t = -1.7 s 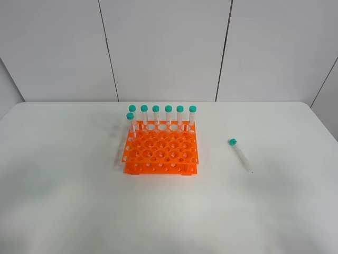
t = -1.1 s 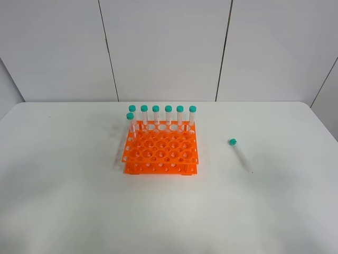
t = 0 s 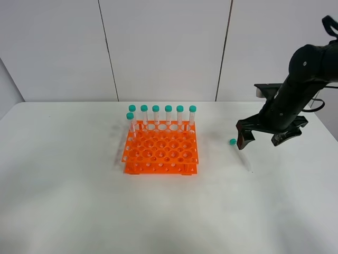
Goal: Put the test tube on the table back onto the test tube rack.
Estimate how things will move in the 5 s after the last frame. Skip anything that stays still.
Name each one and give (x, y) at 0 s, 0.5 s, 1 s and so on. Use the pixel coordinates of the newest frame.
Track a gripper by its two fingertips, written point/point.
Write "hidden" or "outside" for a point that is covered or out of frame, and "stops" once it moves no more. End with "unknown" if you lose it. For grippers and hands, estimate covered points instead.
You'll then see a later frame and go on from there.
clear test tube with green cap: (241, 155) (241, 155) (241, 155) (241, 155) (241, 155) (241, 155) (242, 149) (233, 123) (198, 119) (188, 120) (185, 117)
right gripper: (240, 149)/(275, 145) (237, 153)/(270, 149) (233, 156)/(265, 153) (229, 160)/(261, 158) (233, 161)/(256, 159) (237, 162)/(252, 160) (242, 157)/(250, 156) (233, 133)/(240, 133) (199, 128)/(204, 133) (189, 129)/(194, 134) (185, 126)/(191, 132)

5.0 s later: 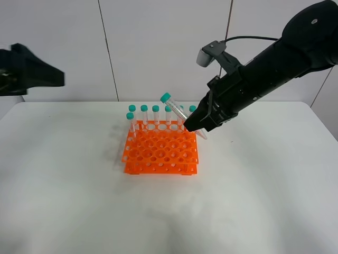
left gripper: (64, 79)/(26, 92) (140, 72)/(117, 94) (166, 75)/(143, 97) (178, 80)/(155, 102) (177, 85)/(158, 103) (173, 89)/(164, 100) stops
right gripper: (185, 125)/(190, 131) (182, 122)/(188, 128) (182, 122)/(187, 127) (182, 121)/(187, 126) (182, 120)/(187, 126) (182, 120)/(187, 126) (182, 120)/(187, 126) (184, 112)/(190, 120) (223, 105)/(251, 104) (263, 108)/(308, 103) (294, 147)/(331, 146)

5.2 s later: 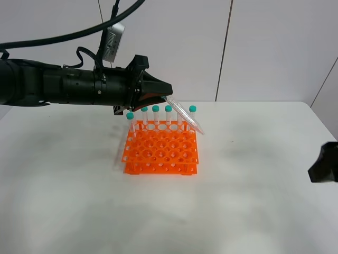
clear test tube with green cap: (183, 113) (184, 114) (182, 109) (162, 102) (137, 96) (143, 106) (150, 114) (148, 120) stops
left gripper: (172, 91)/(166, 99) (173, 91)/(167, 99) (171, 85)/(165, 94) (155, 80)/(148, 87) (134, 75)/(127, 80) (149, 89)/(141, 89) (161, 103)/(151, 100) (160, 111)/(147, 109) (160, 112)/(146, 111) (159, 113)/(145, 112) (158, 113)/(143, 113)

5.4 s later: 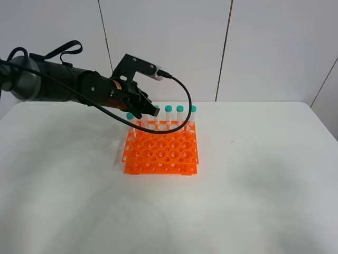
clear test tube with green cap: (145, 122) (145, 122) (145, 121) (145, 125) (145, 129) (145, 132) (145, 132) (145, 132) (143, 132) stops
left gripper: (156, 113)/(142, 113) (156, 112)/(142, 112) (157, 112)/(142, 112) (157, 116)/(142, 116) (157, 121)/(142, 121) (156, 124)/(142, 124) (156, 124)/(142, 124) (156, 124)/(142, 125) (156, 125)/(141, 127) (150, 123)/(135, 124) (135, 113)/(122, 115)

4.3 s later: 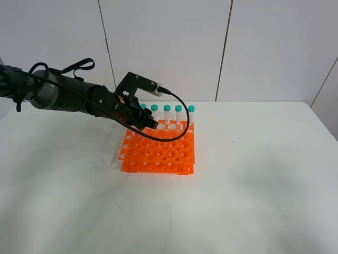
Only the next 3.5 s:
left gripper: (156, 126)/(140, 128) (140, 117)/(127, 118) (125, 108)/(114, 109) (91, 127)/(66, 128) (52, 156)/(8, 157) (8, 216)/(0, 220) outside outside

